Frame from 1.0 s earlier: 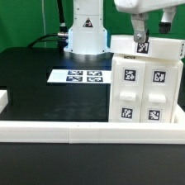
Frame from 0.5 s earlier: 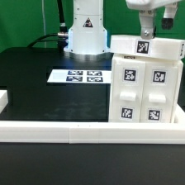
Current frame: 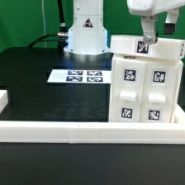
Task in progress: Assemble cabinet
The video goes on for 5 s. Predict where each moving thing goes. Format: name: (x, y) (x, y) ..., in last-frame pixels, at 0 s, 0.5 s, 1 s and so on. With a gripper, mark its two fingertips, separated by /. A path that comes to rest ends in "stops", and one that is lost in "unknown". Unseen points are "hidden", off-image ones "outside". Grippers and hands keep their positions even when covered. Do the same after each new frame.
white rectangular cabinet top: (148, 47) (148, 47) (148, 47) (149, 47) (151, 47) (152, 48) (153, 48) (153, 49) (153, 50) (154, 51) (153, 52)
white two-door cabinet body: (145, 92) (145, 92) (145, 92) (145, 91) (145, 90) (146, 91) (148, 91) (149, 92) (149, 93) (150, 94) (150, 95)
gripper: (152, 42)/(167, 34) (154, 47)/(169, 40) (153, 48)/(164, 42) (149, 47)/(167, 43) (141, 46)/(169, 44) (135, 46)/(169, 46) (133, 45)/(167, 47) (132, 45)/(161, 48) (135, 44)/(157, 48) (139, 44)/(148, 48) (143, 44)/(147, 50)

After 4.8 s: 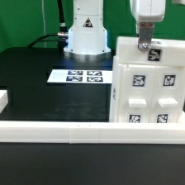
gripper: (141, 44)/(144, 49) (146, 42)/(152, 48) (151, 36)/(160, 41) (144, 38)/(173, 40) (135, 39)/(179, 39) (131, 40)/(180, 37) (129, 43)/(176, 38) (131, 44)/(171, 39) (137, 46)/(165, 41) (143, 45)/(167, 39) (140, 52)/(164, 46)

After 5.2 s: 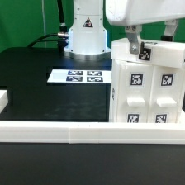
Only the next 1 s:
gripper: (139, 52)/(164, 46) (141, 51)/(160, 47) (138, 50)/(164, 48)

